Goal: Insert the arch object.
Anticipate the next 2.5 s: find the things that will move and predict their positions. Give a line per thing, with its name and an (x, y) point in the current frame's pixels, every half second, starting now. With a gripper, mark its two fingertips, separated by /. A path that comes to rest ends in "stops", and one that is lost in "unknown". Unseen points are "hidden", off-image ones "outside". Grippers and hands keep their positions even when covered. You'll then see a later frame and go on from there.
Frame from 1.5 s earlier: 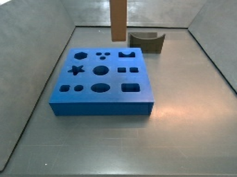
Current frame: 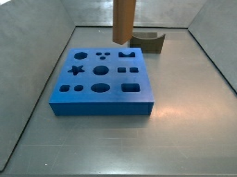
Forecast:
brown arch peg: (124, 19) (127, 21) (129, 24) (131, 26) (132, 30) (132, 33)
robot gripper: outside outside outside (127, 19)/(126, 14) (127, 24)/(126, 19) (127, 27)/(126, 22)

